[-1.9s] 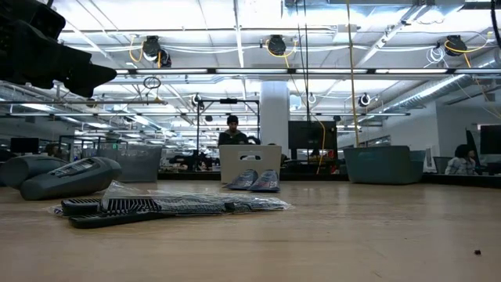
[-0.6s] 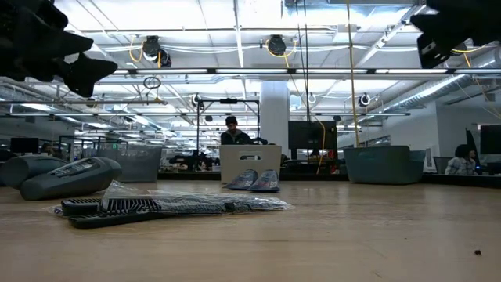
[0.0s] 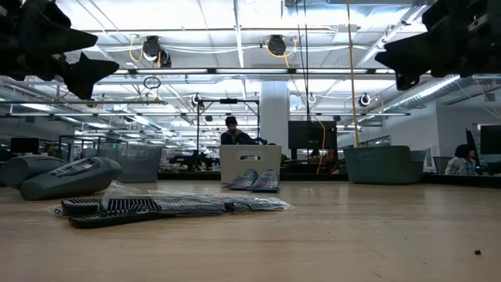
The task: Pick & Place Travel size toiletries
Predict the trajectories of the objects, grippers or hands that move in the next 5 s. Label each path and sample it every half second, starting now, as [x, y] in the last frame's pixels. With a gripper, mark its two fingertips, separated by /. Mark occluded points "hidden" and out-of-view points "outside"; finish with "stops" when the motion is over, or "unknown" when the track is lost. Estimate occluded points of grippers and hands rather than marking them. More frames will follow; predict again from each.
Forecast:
gray toiletry bottle: [38, 172] [38, 172] [38, 172] [38, 172] [38, 172] [38, 173] [40, 173] [42, 174] [48, 163] [84, 128] [152, 74]
gray toiletry bottle: [73, 178] [73, 178] [73, 178] [73, 178] [77, 178] [81, 178] stops
robot's left gripper: [120, 65]/[98, 41] [125, 84]/[114, 60] [111, 103]/[112, 85] [40, 143]/[52, 139] [25, 163]/[50, 167] [26, 188]/[46, 199] [35, 189]/[53, 200] [37, 189]/[51, 198] [38, 179]/[49, 189] [59, 136]/[68, 144] [165, 80]/[174, 72]
robot's right gripper: [382, 60]/[374, 67] [391, 70]/[384, 75] [388, 78]/[383, 83] [389, 83]/[384, 87] stops

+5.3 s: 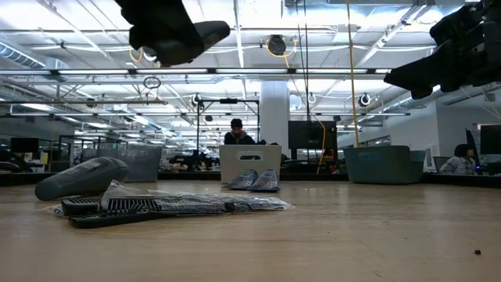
gray toiletry bottle: [190, 41] [168, 62] [146, 81] [130, 92] [121, 104] [122, 118] [122, 133] [123, 149] [125, 169] stops
robot's left gripper: [198, 59]/[205, 47] [183, 91]/[192, 82] [146, 90]/[156, 83] [123, 103]/[136, 98] [118, 126]/[133, 122] [121, 128]/[135, 126] [118, 147]/[133, 147] [115, 151]/[133, 153] [123, 147]/[134, 148] [140, 116]/[143, 115] [160, 79]/[160, 79]

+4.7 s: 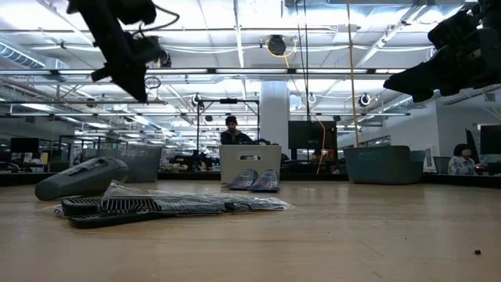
robot's left gripper: [146, 103]/[146, 103] [170, 64]/[170, 63] [164, 47]/[164, 47] [122, 83]/[122, 83] [102, 102]/[102, 102] [96, 114]/[96, 114] [102, 139]/[102, 139] [100, 141]/[110, 135] [87, 156]/[113, 153] [81, 181]/[107, 185] [85, 188]/[107, 195]

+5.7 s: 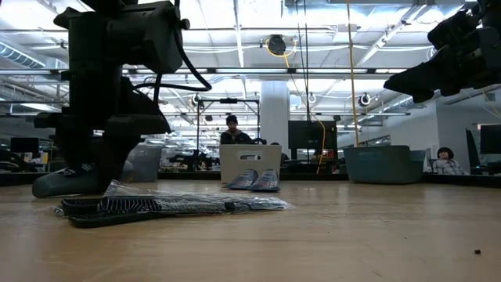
gray toiletry bottle: [84, 179] [112, 151] [140, 123] [162, 82] [147, 37] [120, 58] [116, 65] [125, 74] [125, 79] [120, 94] [122, 101]
robot's left gripper: [86, 189]/[105, 195] [89, 184]/[105, 191] [129, 155]/[142, 158] [174, 97]/[185, 93] [159, 33]/[165, 22] [140, 68]/[139, 54] [129, 57]/[121, 40] [137, 70]/[137, 58] [136, 88]/[145, 80] [119, 106]/[132, 101] [117, 109]/[132, 107]

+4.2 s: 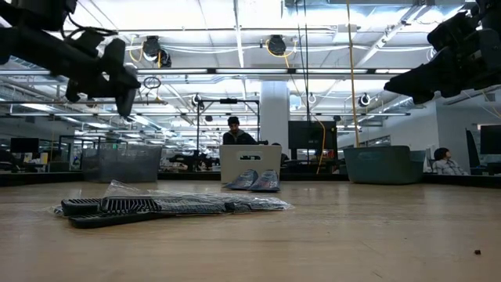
gray toiletry bottle: [121, 78] [120, 104] [123, 99] [119, 124] [114, 149] [115, 159] [116, 163] stops
robot's left gripper: [130, 93]/[140, 86] [118, 116]/[132, 112] [119, 111]/[134, 109] [113, 140]/[129, 142] [108, 149]/[124, 152] [105, 150]/[125, 154] [117, 142]/[135, 147] [146, 102]/[162, 100] [165, 67]/[175, 58] [162, 66]/[159, 48] [126, 69]/[119, 59]

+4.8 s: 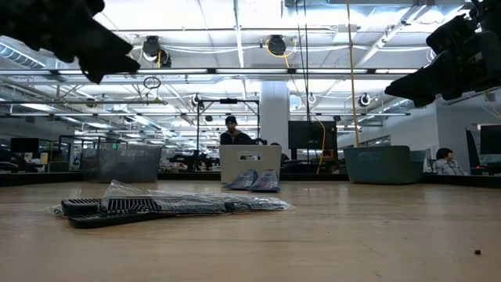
blue toothpaste tube: [266, 181] [266, 181] [266, 181] [266, 181] [267, 181] [270, 182] [279, 183] [279, 183] [280, 171] [282, 135] [292, 92]
robot's left gripper: [142, 64]/[134, 48] [110, 97]/[104, 89] [104, 93]/[98, 87] stops
robot's right gripper: [391, 97]/[386, 101] [389, 99]/[385, 103] [357, 95]/[353, 101] [306, 107]/[302, 105] [281, 167]/[269, 158] [281, 186]/[268, 176] [294, 193]/[280, 187] [293, 201]/[285, 197] [287, 189]/[283, 187] [278, 139]/[275, 139] [293, 102]/[290, 104]

